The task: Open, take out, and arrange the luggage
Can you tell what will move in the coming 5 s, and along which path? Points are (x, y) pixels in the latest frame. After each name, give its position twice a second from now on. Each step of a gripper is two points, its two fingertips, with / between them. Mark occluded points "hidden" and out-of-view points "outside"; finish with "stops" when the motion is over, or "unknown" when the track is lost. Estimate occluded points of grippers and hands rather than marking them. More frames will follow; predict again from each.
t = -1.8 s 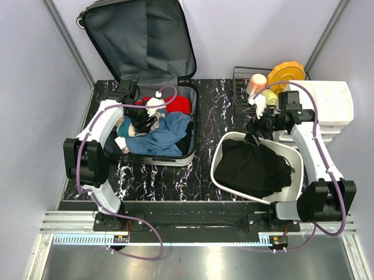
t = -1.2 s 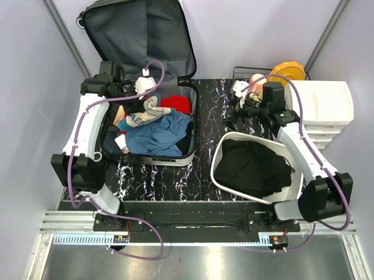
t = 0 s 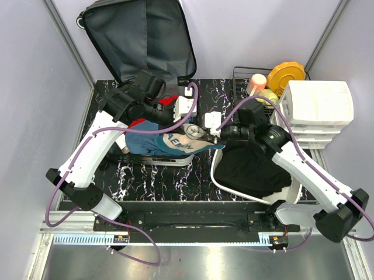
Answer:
teal and beige towel: (187, 141) (213, 156) (238, 161) (259, 165) (268, 170) (275, 174) (273, 173) (271, 172) stops
blue shirt: (159, 136) (159, 136) (159, 136) (159, 136) (159, 136) (159, 136) (159, 136) (159, 136) (158, 128) (157, 120) (159, 130)
robot's left gripper: (186, 131)/(186, 132) (189, 114)/(193, 136) (188, 113)/(193, 134) (187, 113)/(192, 134) (183, 112)/(188, 132) (160, 108)/(170, 121) (150, 133)/(159, 146) (152, 137)/(159, 151) (148, 120)/(148, 120) (150, 112)/(151, 112) (152, 125)/(158, 138)
robot's right gripper: (197, 137)/(197, 132) (224, 153)/(224, 153) (253, 148)/(253, 148) (275, 157)/(275, 157) (283, 147)/(303, 158) (258, 150)/(274, 149) (227, 156)/(238, 148) (213, 152)/(223, 144) (209, 136)/(219, 123) stops

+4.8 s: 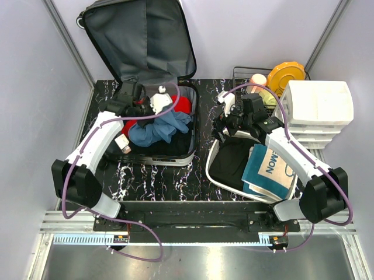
blue shirt: (159, 127) (160, 136) (162, 135) (170, 129) (184, 121) (217, 160) (237, 164) stops
robot's left gripper: (153, 121)/(153, 121) (158, 127)/(163, 145) (161, 134)/(165, 150) (160, 122)/(160, 124) (179, 106)/(179, 109) (221, 143)/(220, 145) (245, 151)/(245, 153) (236, 145)/(237, 165) (176, 112)/(185, 127) (166, 124)/(178, 134) (178, 140)/(178, 140)
robot's right gripper: (211, 135)/(221, 122) (211, 135)/(222, 123) (212, 136)/(223, 124) (217, 132)/(230, 119) (235, 122)/(251, 112) (259, 121)/(280, 119) (272, 125)/(293, 126) (257, 142)/(269, 138) (243, 173)/(249, 164) (243, 157)/(253, 146) (233, 129)/(245, 121)

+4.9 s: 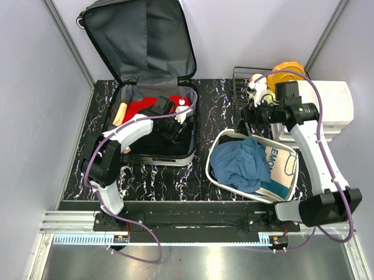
black garment: (161, 136) (158, 135) (156, 135) (157, 135) (158, 135) (157, 134) (162, 130) (173, 127) (177, 126) (183, 125) (220, 132)
robot's left gripper: (178, 139)/(180, 141) (158, 130)/(158, 130) (156, 132)/(156, 133) (160, 136)/(160, 136) (172, 139)/(172, 139) (171, 134)/(173, 135) (141, 123)/(153, 127) (139, 133)/(153, 131) (155, 138)/(165, 136) (164, 125)/(164, 125) (201, 125)/(201, 125)
robot's right gripper: (236, 131)/(248, 122) (194, 120)/(207, 119) (174, 123)/(189, 127) (169, 122)/(184, 128) (166, 122)/(180, 128) (174, 126)/(175, 127) (181, 118)/(181, 118) (194, 112)/(194, 112) (199, 112)/(199, 112) (201, 110)/(201, 110) (246, 127)/(246, 127)

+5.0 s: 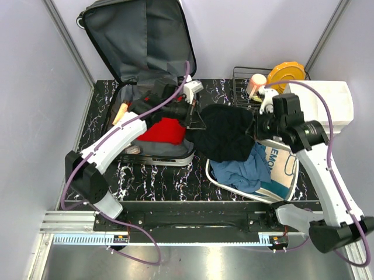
black garment: (223, 132) (243, 161) (248, 165) (251, 166) stops
red folded cloth: (157, 120) (157, 120) (157, 120) (157, 120) (157, 120) (157, 119) (158, 119) (158, 119) (159, 119) (169, 118) (174, 117)
robot's left gripper: (205, 126)/(205, 126) (231, 152)/(231, 152) (213, 137)/(222, 143) (162, 114)/(174, 117) (176, 130)/(186, 136) (176, 132)/(176, 132) (173, 126)/(173, 126) (173, 123)/(173, 123) (163, 119)/(174, 123) (143, 125)/(157, 122) (150, 131)/(162, 126)
robot's right gripper: (248, 132)/(248, 132) (276, 169)/(276, 169) (274, 169)/(288, 161) (252, 124)/(270, 117) (215, 99)/(231, 100) (208, 96)/(224, 100) (177, 108)/(194, 111) (171, 112)/(187, 115) (180, 115)/(180, 115) (191, 110)/(191, 110) (196, 109)/(196, 109)

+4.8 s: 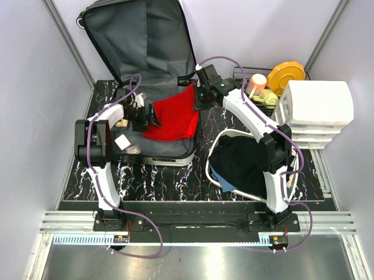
red folded cloth: (174, 117) (176, 117) (178, 115) (182, 111) (196, 122) (210, 136) (220, 140) (234, 145) (245, 149) (248, 152) (248, 158)
robot's left gripper: (148, 131)/(161, 126) (144, 129)/(158, 126) (163, 131)/(171, 128) (170, 125)/(171, 124) (190, 129)/(192, 129) (191, 135)/(201, 134) (196, 137)/(197, 136) (214, 140)/(215, 141) (231, 149)/(233, 150) (235, 146)/(237, 147) (224, 153)/(232, 158)
robot's right gripper: (196, 109)/(196, 109) (196, 109)/(196, 109) (196, 109)/(196, 109) (196, 105)/(196, 105) (233, 123)/(233, 123) (232, 134)/(232, 134) (231, 129)/(231, 129) (259, 144)/(259, 144) (272, 146)/(272, 146) (282, 154)/(282, 154) (272, 167)/(293, 156)

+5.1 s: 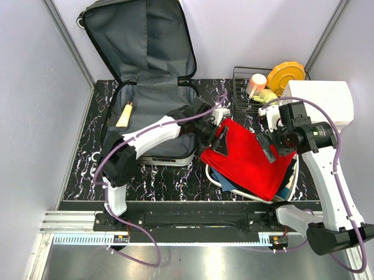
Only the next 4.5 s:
small white box: hidden (122, 142) (122, 142) (122, 142) (122, 142) hidden (130, 146) (133, 147) (139, 147) (140, 147)
small round jar: hidden (133, 150) (133, 150) (133, 150) (136, 150) (144, 149) (149, 148) (150, 148) (155, 149) (155, 149)
robot's left gripper: (219, 149)/(227, 154) (203, 141)/(211, 147) (157, 115)/(169, 120) (119, 113)/(134, 116) (119, 146)/(134, 147) (142, 139)/(153, 140) (128, 130)/(144, 132) (129, 153)/(139, 154) (139, 119)/(146, 120) (130, 142)/(144, 145)
robot's right gripper: (269, 156)/(289, 144) (264, 176)/(276, 161) (265, 179)/(276, 163) (247, 141)/(260, 126) (239, 138)/(251, 125) stops

